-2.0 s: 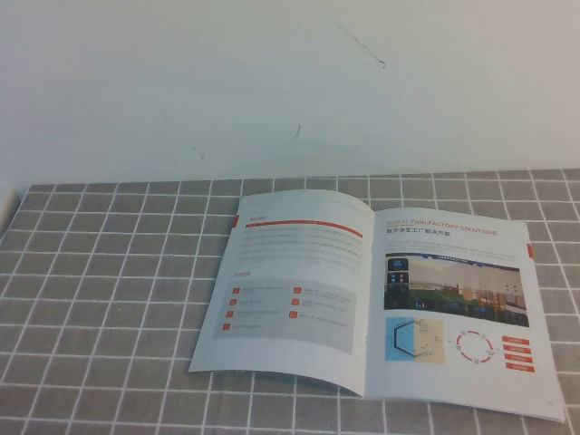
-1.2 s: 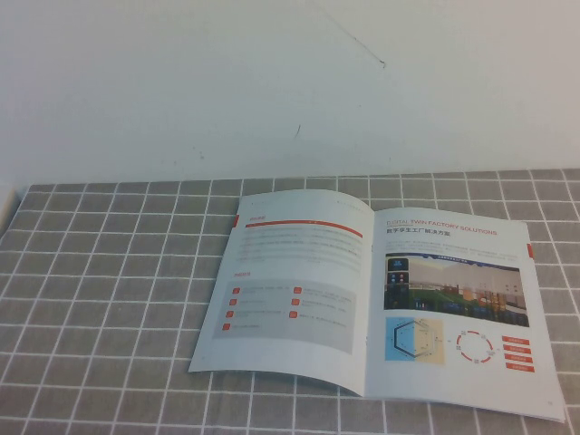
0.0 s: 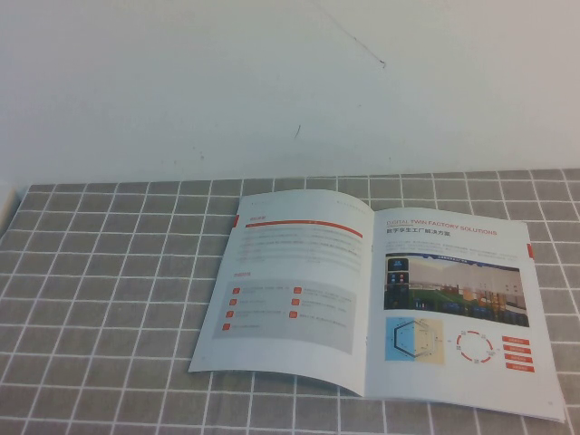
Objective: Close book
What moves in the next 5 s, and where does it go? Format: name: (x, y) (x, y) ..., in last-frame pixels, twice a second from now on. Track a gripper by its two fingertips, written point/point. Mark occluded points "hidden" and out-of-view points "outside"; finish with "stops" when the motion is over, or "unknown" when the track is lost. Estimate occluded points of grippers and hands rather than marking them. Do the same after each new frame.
left gripper: outside outside outside outside outside outside outside outside (34, 348)/(34, 325) (38, 345)/(38, 321) (70, 321)/(70, 300)

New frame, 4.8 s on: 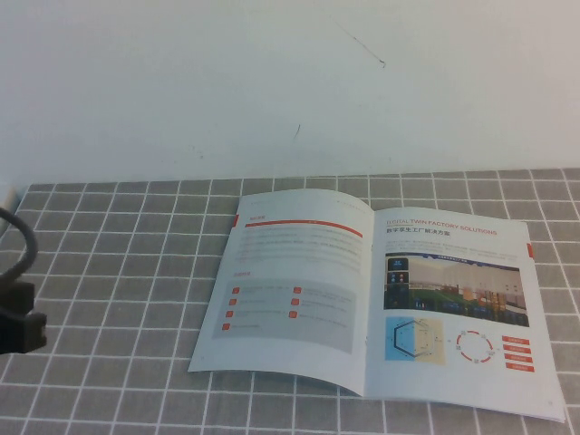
white brochure book: (373, 302) (373, 302) (373, 302) (373, 302) (373, 302) (373, 302) (384, 300) (423, 301) (451, 301) (457, 308) (458, 314)
left gripper: (44, 342)/(44, 318) (109, 291)/(108, 273) (176, 248)/(177, 235) (228, 238)/(231, 227) (241, 254)/(245, 243) (237, 259)/(241, 247) (251, 262)/(256, 249) (314, 252)/(316, 237) (373, 223)/(374, 209) (366, 174)/(376, 159) (304, 109)/(320, 74)
right gripper: outside outside (541, 308)/(536, 293) (492, 310)/(488, 295) (482, 319)/(481, 302) (482, 318)/(481, 301) (482, 318)/(481, 301) (483, 316)/(480, 299) (502, 288)/(498, 269) (508, 254)/(502, 238) (477, 295)/(466, 269)

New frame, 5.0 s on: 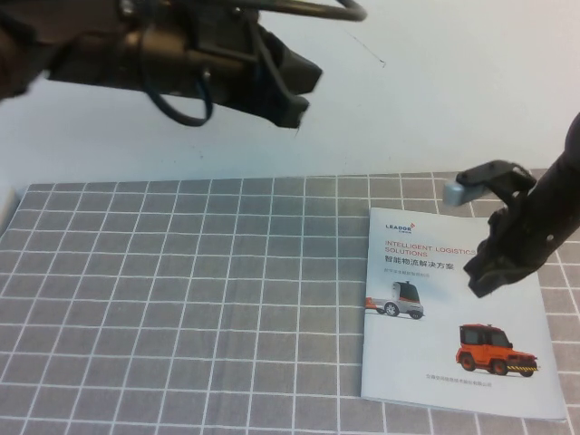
left gripper: (304, 109)/(320, 74) (169, 236)/(185, 131) (103, 300)/(97, 270) (97, 324)/(86, 316) (101, 333)/(91, 325) (92, 338)/(82, 330) (50, 380)/(39, 373) outside outside outside outside
right gripper: (477, 295)/(466, 269) (523, 248)/(512, 234) outside outside outside outside outside outside outside outside outside

